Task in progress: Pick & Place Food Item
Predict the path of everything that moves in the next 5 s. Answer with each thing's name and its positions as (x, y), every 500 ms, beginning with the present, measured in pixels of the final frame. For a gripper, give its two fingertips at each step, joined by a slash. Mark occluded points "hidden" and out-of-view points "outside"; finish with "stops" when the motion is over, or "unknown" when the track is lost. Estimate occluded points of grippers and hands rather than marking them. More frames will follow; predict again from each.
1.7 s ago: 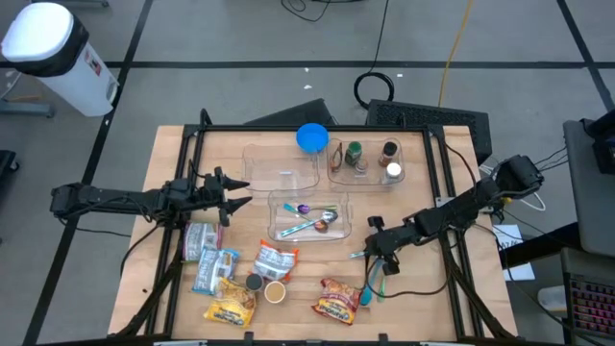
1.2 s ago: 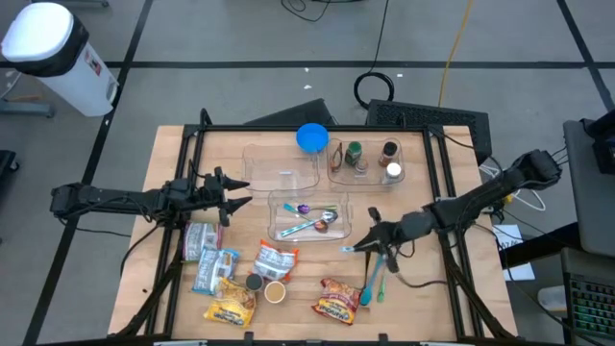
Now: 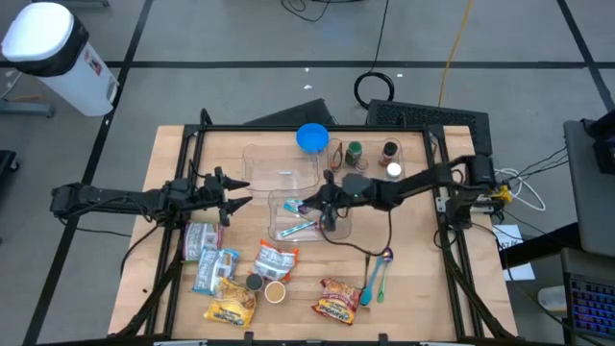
silver spoon with light blue handle: (307, 204) (307, 205) (306, 212) (303, 219) stops
iridescent purple spoon: (384, 272) (384, 272) (384, 272) (384, 272) (384, 272) hidden hidden (378, 258) stops
robot's right gripper: (302, 203)/(302, 202) (303, 204)/(303, 202) (303, 203)/(303, 198) (322, 244)/(318, 231) (356, 296)/(349, 282) (382, 274)/(384, 264) (387, 256)/(391, 249) (382, 239)/(385, 232) (378, 230)/(381, 222) (375, 236)/(378, 227) (376, 238)/(379, 231)

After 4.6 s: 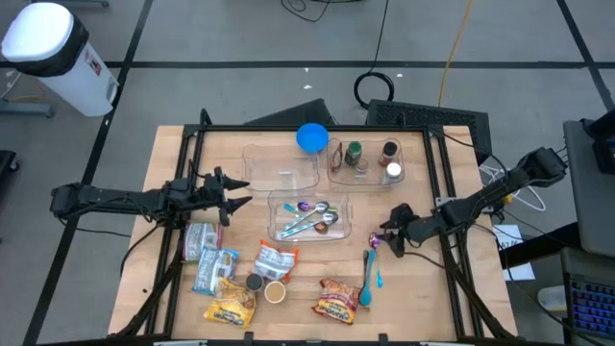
iridescent purple spoon: (377, 258) (377, 258) (377, 258) (379, 256) (377, 254) (374, 253) (367, 247) (356, 237) (340, 225) (322, 216) (323, 221)
robot's right gripper: (376, 236)/(379, 227) (375, 239)/(377, 231) (374, 238)/(376, 233) (374, 233)/(375, 232) (367, 231)/(367, 231) (365, 230)/(365, 230) (365, 230)/(365, 230) (364, 223)/(364, 223) (336, 200)/(336, 200) (317, 197)/(317, 197) (313, 209)/(313, 208)

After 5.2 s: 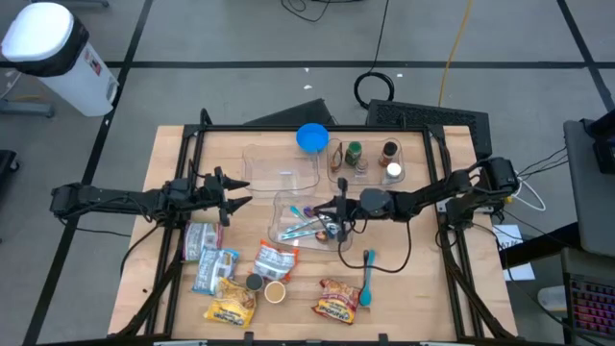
iridescent purple spoon: (323, 221) (302, 218) stops
teal silicone spoon: (367, 282) (367, 282) (367, 282) (367, 282) (367, 282) (367, 282) (367, 282) (367, 282) (370, 283) (365, 279) (357, 274)
black metal spoon: (364, 278) (364, 278) (364, 278) (364, 278) (364, 278) (364, 278) (364, 278) (364, 278) (364, 278) (369, 281) (375, 284)
robot's right gripper: (313, 209)/(313, 207) (318, 228)/(317, 211) (336, 274)/(334, 261) (333, 257)/(333, 253) (331, 246)/(331, 246) (331, 254)/(331, 254) (353, 294)/(349, 283) (369, 307)/(364, 294) (368, 306)/(364, 297) (368, 302)/(368, 302) (355, 285)/(355, 285)

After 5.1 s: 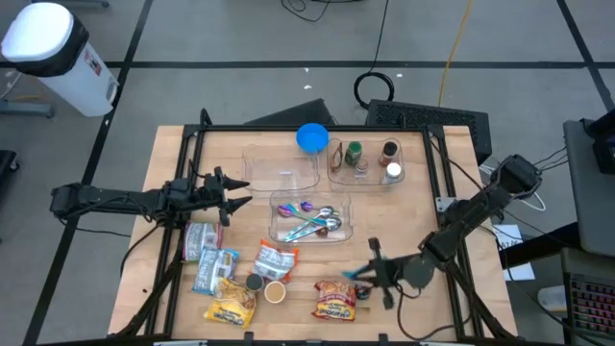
teal silicone spoon: (357, 273) (325, 222) (315, 207) (307, 210) stops
black metal spoon: (376, 284) (376, 284) (376, 284) (376, 284) (376, 284) (376, 284) (376, 284) (376, 284) (377, 282) (366, 271) (344, 245)
robot's right gripper: (351, 279)/(351, 279) (321, 228)/(321, 228) (307, 208)/(307, 208) (306, 205)/(308, 198) (324, 248)/(321, 228) (362, 294)/(355, 275) (375, 288)/(371, 273) (375, 287)/(373, 279) (377, 284)/(377, 283) (366, 280)/(366, 280) (340, 240)/(340, 240)

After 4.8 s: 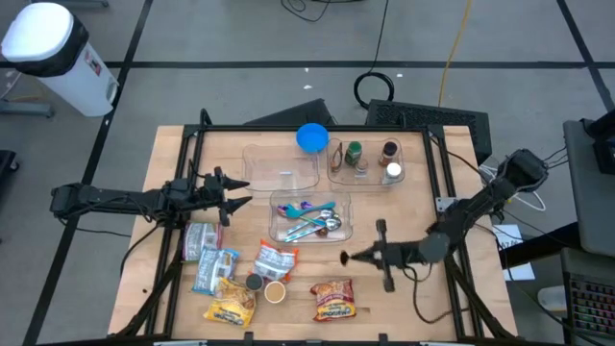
black metal spoon: (357, 258) (326, 226) (311, 218) (305, 215) (302, 218) (297, 221) stops
robot's left gripper: (250, 184)/(252, 197) (250, 184)/(252, 197) (250, 184)/(252, 197) (250, 184)/(252, 197) (250, 184)/(252, 197) (250, 184)/(252, 197) (250, 184)/(252, 197) (248, 177)/(249, 190) (246, 186)/(241, 199) (256, 238)/(257, 259) (252, 280)/(252, 299)
robot's right gripper: (352, 259)/(352, 259) (320, 228)/(320, 228) (302, 216)/(302, 216) (304, 216)/(304, 216) (303, 218)/(303, 213) (318, 232)/(317, 221) (365, 257)/(360, 246) (373, 240)/(370, 229) stops

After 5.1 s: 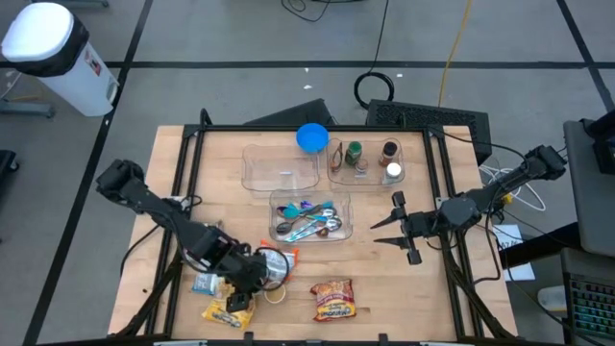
yellow chip bag: (231, 305) (231, 305) (231, 305) (231, 305) (230, 306) (237, 299) (255, 278) stops
pink salt jar with dark lid: (255, 283) (257, 286) (257, 286) (257, 286) hidden hidden (267, 248) (276, 243) (310, 226) (336, 220) (341, 226)
robot's left gripper: (253, 280)/(253, 298) (262, 266)/(262, 284) (251, 263)/(262, 274) (260, 265)/(259, 283) (261, 280)/(257, 297) (262, 278)/(260, 290) (272, 245)/(272, 257) (271, 240)/(272, 251) (319, 218)/(321, 231) (343, 212)/(343, 225) (345, 218)/(345, 231)
robot's right gripper: (373, 239)/(371, 228) (373, 239)/(371, 228) (374, 239)/(371, 228) (374, 239)/(371, 228) (374, 239)/(371, 228) (373, 239)/(371, 228) (373, 239)/(371, 228) (373, 239)/(371, 228) (366, 242)/(364, 231) (347, 245)/(346, 225) (340, 243)/(338, 216)

